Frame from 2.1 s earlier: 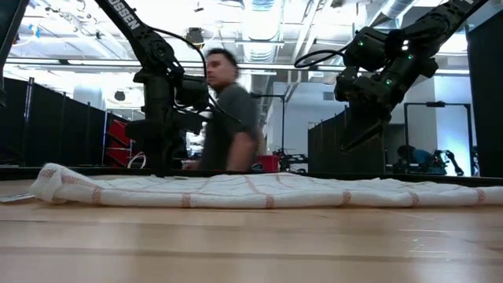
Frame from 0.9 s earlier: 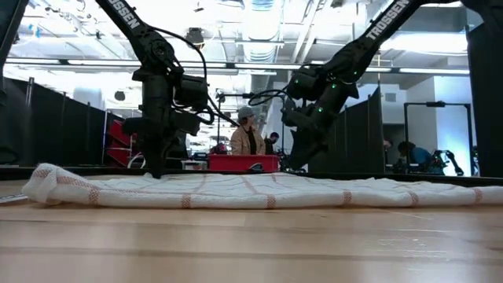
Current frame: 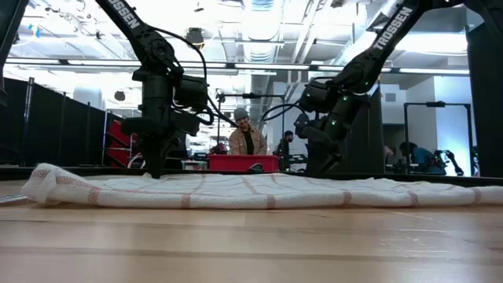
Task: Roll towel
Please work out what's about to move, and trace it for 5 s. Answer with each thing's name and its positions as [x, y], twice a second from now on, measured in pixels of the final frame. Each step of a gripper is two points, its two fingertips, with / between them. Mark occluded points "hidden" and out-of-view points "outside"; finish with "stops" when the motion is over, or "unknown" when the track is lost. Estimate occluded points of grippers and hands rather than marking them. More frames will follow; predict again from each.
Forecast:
white towel with red checks: [262, 190] [260, 190] [253, 188] [253, 187] [255, 186] [251, 187] [246, 187] [237, 187] [226, 186] stops
left gripper: [155, 178]/[159, 176] [152, 178]/[156, 177] [169, 161]/[175, 159] [179, 157]/[185, 155] [186, 157]/[192, 155] [172, 163]/[177, 161] [158, 169]/[163, 167] [147, 173]/[152, 172] [139, 176]/[144, 175] [154, 176]/[158, 175] [169, 177]/[173, 175]
right gripper: [309, 177]/[313, 177] [312, 178]/[316, 178] [316, 178]/[320, 178] [317, 179]/[321, 179] [318, 179]/[322, 179] [331, 181]/[335, 180] [344, 182]/[348, 181] [352, 181]/[357, 181] [356, 180]/[362, 179] [345, 182]/[350, 181] [335, 184]/[339, 184]

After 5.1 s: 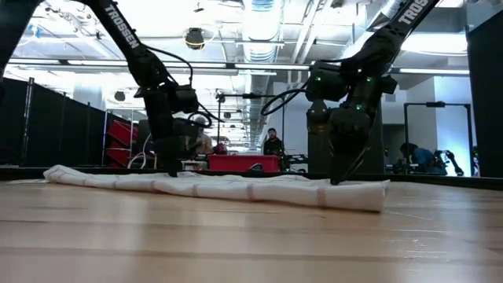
white towel with red checks: [228, 187] [242, 187] [251, 189] stops
left gripper: [172, 177]/[176, 175] [157, 167]/[161, 166] [122, 176]/[128, 175] [100, 185]/[109, 184] [156, 110]/[160, 108] [149, 75]/[157, 73] [143, 39]/[154, 38] [119, 99]/[136, 91] [114, 154]/[130, 140] [110, 181]/[125, 164] [95, 196]/[114, 177]
right gripper: [332, 185]/[337, 184] [358, 184]/[363, 183] [358, 186]/[365, 185] [358, 186]/[365, 186] [382, 149]/[391, 146] [402, 131]/[421, 128] [422, 113]/[452, 109] [426, 135]/[457, 142] [443, 176]/[482, 195] [446, 186]/[489, 211] [445, 187]/[488, 211]

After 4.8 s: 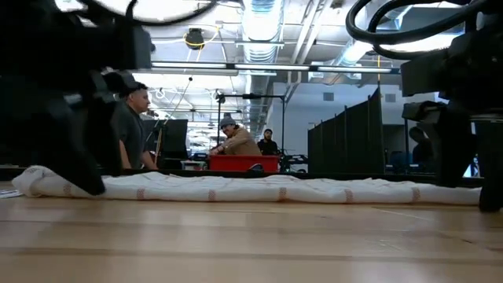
white towel with red checks: [256, 189] [254, 189] [252, 189] [251, 190] [251, 193] [255, 185] [255, 126] [255, 160] [253, 181] [251, 195] [251, 200]
left gripper: [97, 193]/[116, 175] [94, 199]/[112, 180] [88, 197]/[104, 181] [82, 197]/[93, 183] [53, 202]/[61, 190] outside outside [22, 120]/[33, 108] [89, 151]/[97, 142] [106, 177]/[112, 170] [127, 158]/[135, 152]
right gripper: [446, 186]/[489, 211] [444, 187]/[487, 211] [446, 188]/[482, 210] [457, 190]/[483, 210] [501, 197]/[501, 214] outside outside outside [501, 169]/[501, 177] [499, 179]/[501, 185] [492, 161]/[501, 165]

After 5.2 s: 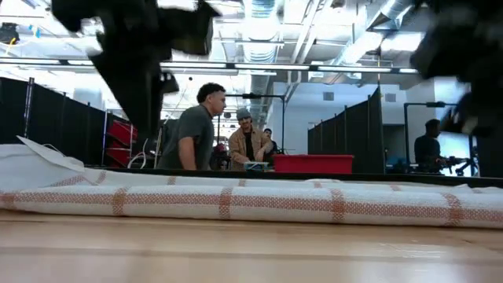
white towel with red checks: [251, 200] [251, 200] [250, 200] [250, 200] [250, 200] [250, 200] [250, 200] [250, 200] [250, 201] [251, 201] [253, 174]
left gripper: [145, 138]/[154, 134] [55, 163]/[77, 164] [57, 153]/[83, 141] [81, 35]/[107, 47] [16, 75]/[37, 79] [22, 143]/[53, 130] [28, 212]/[69, 181] [31, 212]/[68, 181] [34, 212]/[45, 186] [29, 211]/[33, 187] outside

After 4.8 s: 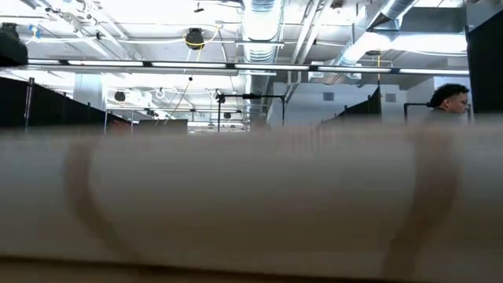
white towel with red checks: [251, 200] [255, 134] [255, 155] [253, 177] [251, 190] [251, 197] [250, 199] stops
left gripper: outside outside [42, 133]/[57, 118] [75, 157]/[84, 144] [89, 177]/[96, 168] [82, 169]/[97, 164] [102, 81]/[123, 86] [98, 153]/[118, 145] [28, 186]/[49, 183] [118, 28]/[136, 40] outside
right gripper: outside outside outside outside [501, 186]/[501, 190] [493, 180]/[501, 183] outside outside outside outside outside

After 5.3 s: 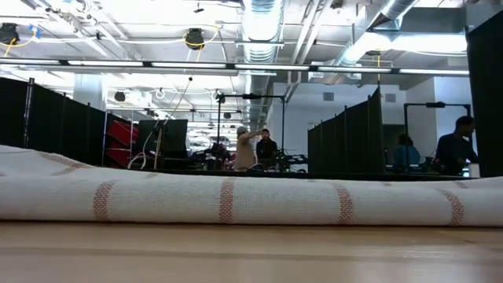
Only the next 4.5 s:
white towel with red checks: [247, 199] [247, 199] [247, 199] [247, 199] [247, 199] [247, 199] [247, 196] [250, 165] [253, 125] [255, 122]
left gripper: outside [46, 86]/[81, 72] outside [1, 217]/[27, 184] [6, 219]/[33, 182] [9, 219]/[30, 184] [16, 219]/[20, 187] outside outside [24, 76]/[39, 59]

